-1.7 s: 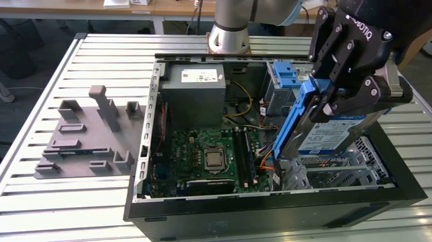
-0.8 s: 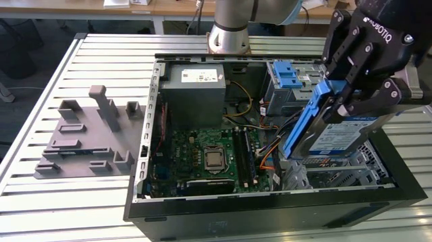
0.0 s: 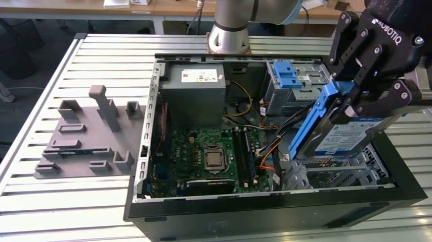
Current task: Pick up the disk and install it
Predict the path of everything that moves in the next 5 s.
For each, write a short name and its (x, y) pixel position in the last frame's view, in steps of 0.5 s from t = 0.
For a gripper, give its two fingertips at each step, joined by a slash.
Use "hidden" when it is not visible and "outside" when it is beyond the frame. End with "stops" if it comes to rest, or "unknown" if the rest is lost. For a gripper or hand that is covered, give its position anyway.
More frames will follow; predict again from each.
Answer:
hard disk in blue caddy: (352, 122) (342, 140) (331, 158) (321, 176) stops
gripper: (330, 103)/(338, 119) (334, 103)/(342, 120) (337, 104)/(345, 121) (336, 106)/(351, 137) (335, 104)/(353, 140) (335, 107)/(351, 138) (336, 114)/(346, 134) (339, 121)/(342, 128) (340, 125)/(340, 125) stops

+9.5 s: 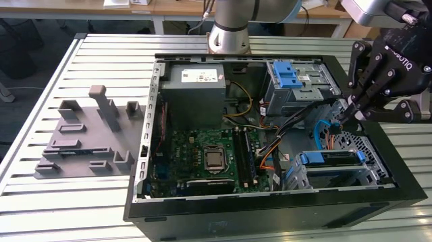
gripper: (348, 121)/(348, 122) (350, 121)/(350, 122) (351, 121)/(352, 122) (356, 121)/(357, 121) (357, 120)/(358, 121) stops

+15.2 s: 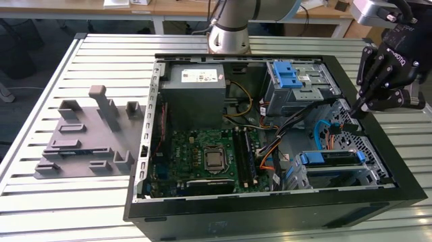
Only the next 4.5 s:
gripper: (356, 115)/(356, 116) (356, 115)/(356, 115) (356, 116)/(356, 116) (355, 116)/(356, 119) (355, 117)/(357, 123) (354, 118)/(357, 124) (354, 119)/(356, 125) (352, 120)/(356, 129) (351, 118)/(354, 127) (350, 118)/(353, 127)

